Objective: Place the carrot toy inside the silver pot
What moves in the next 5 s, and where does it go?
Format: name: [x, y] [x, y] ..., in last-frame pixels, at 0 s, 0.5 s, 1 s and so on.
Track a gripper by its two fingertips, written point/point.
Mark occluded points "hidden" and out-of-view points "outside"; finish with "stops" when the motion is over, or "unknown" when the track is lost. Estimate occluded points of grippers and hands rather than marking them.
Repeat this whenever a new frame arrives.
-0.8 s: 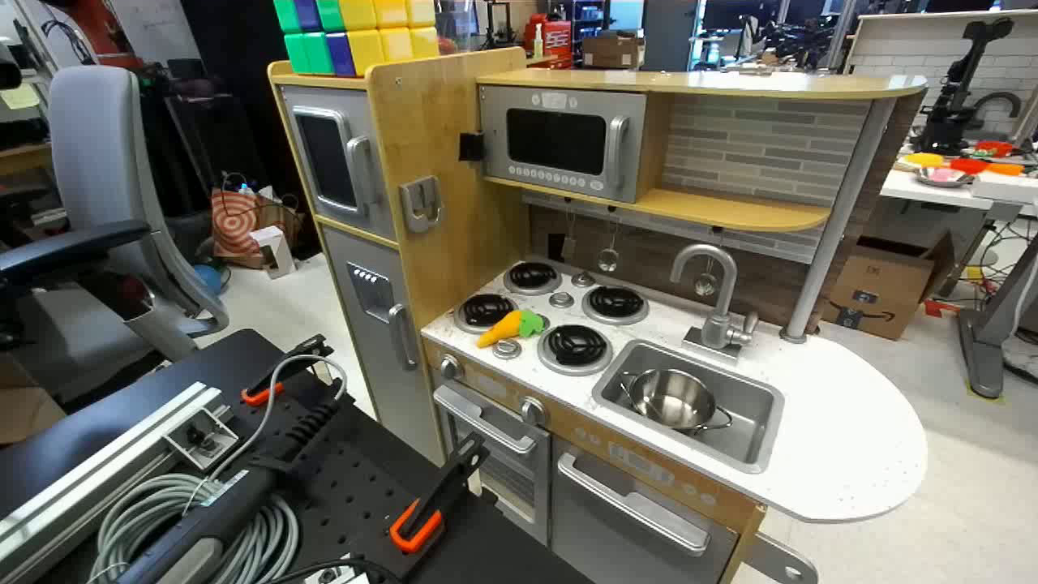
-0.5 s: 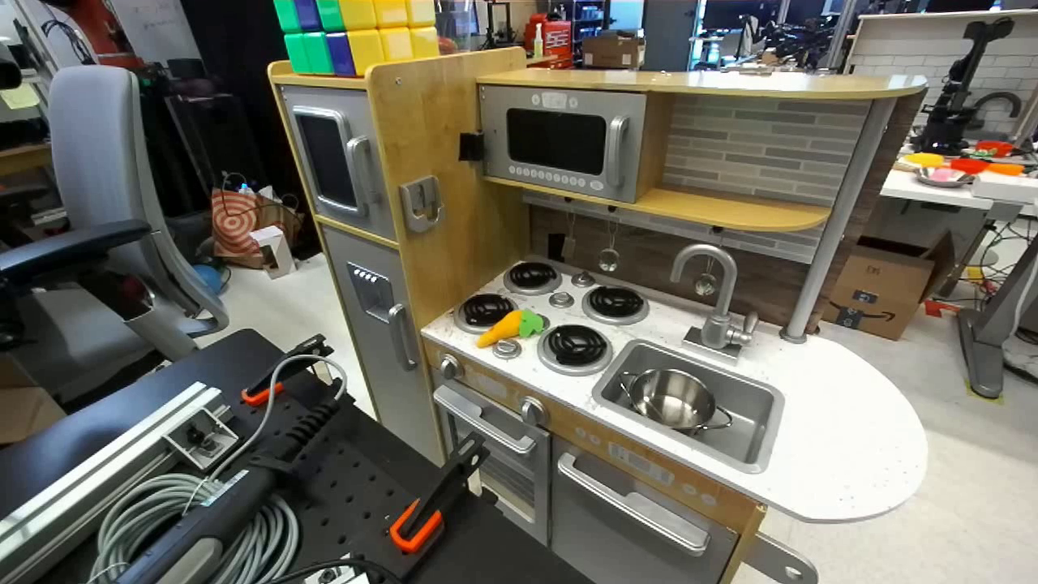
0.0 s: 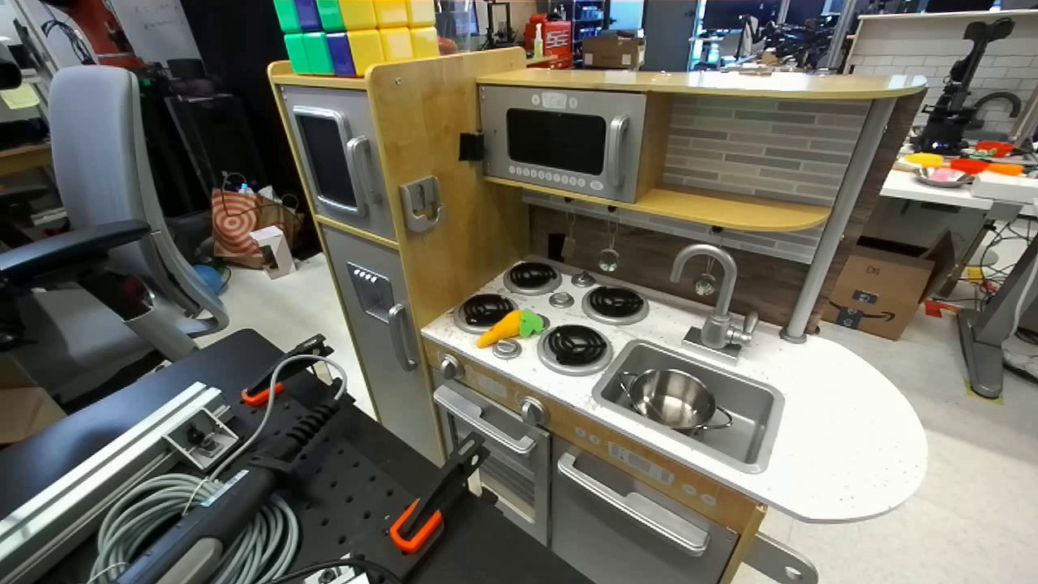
gripper: outside outside outside [476, 104]/[453, 88] [523, 195]/[508, 176] [531, 208]/[511, 193] [527, 277]/[499, 267] [520, 323]/[503, 296] [523, 323]/[508, 294] [519, 323]/[506, 294] [528, 329]/[516, 303]

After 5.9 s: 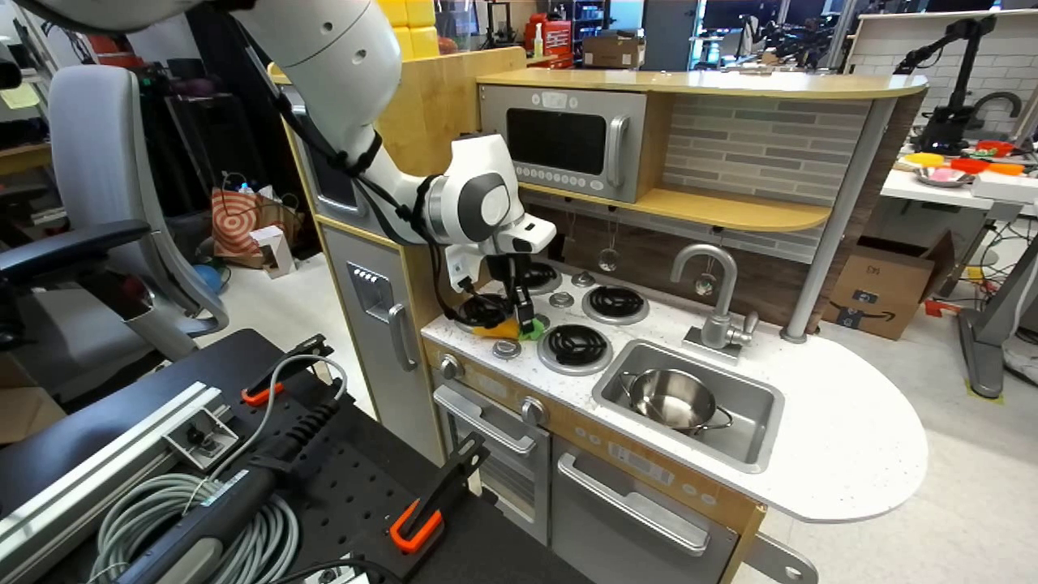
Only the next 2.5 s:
orange carrot toy with green top: [513, 329] [573, 326] [634, 323] [664, 329] [670, 328] [671, 321]
gripper: [529, 330]/[526, 325] [577, 297]/[576, 293] [672, 317]/[673, 313] [680, 346]/[684, 343] [682, 347]/[687, 345] [675, 335]/[699, 328]

